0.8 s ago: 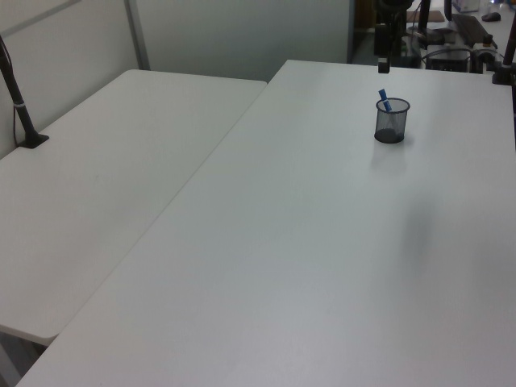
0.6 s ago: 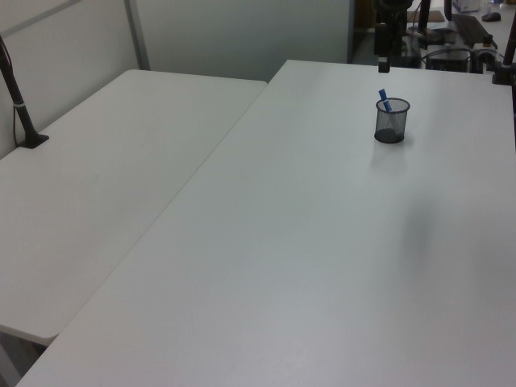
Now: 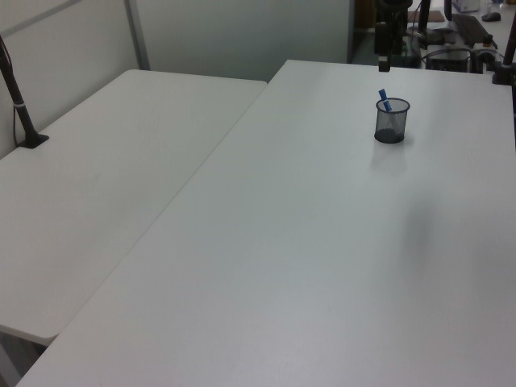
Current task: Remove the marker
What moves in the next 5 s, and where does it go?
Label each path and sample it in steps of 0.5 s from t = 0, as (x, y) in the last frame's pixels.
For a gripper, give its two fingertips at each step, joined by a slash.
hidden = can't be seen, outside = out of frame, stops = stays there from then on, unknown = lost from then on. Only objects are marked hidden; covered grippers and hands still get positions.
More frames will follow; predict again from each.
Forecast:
blue and white marker: (391, 114) (391, 114) (391, 114) (391, 114) (391, 114) (393, 114) (395, 111) (398, 91) (382, 78) (366, 130) (368, 186)
gripper: (396, 55)/(384, 71) (400, 45)/(385, 60) (399, 40)/(381, 52) (395, 59)/(378, 70) (385, 86)/(373, 95) (385, 92)/(378, 98) (383, 92)/(380, 95) (386, 70)/(383, 72) (370, 54)/(367, 57) (347, 107)/(344, 110) (345, 174)/(342, 178)

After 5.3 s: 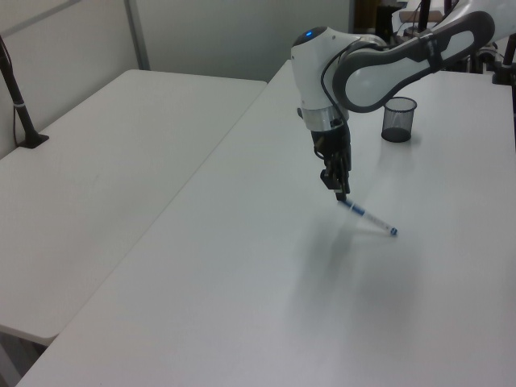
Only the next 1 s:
gripper: (345, 194)/(342, 200) (336, 163)/(324, 181) (366, 75)/(350, 91)

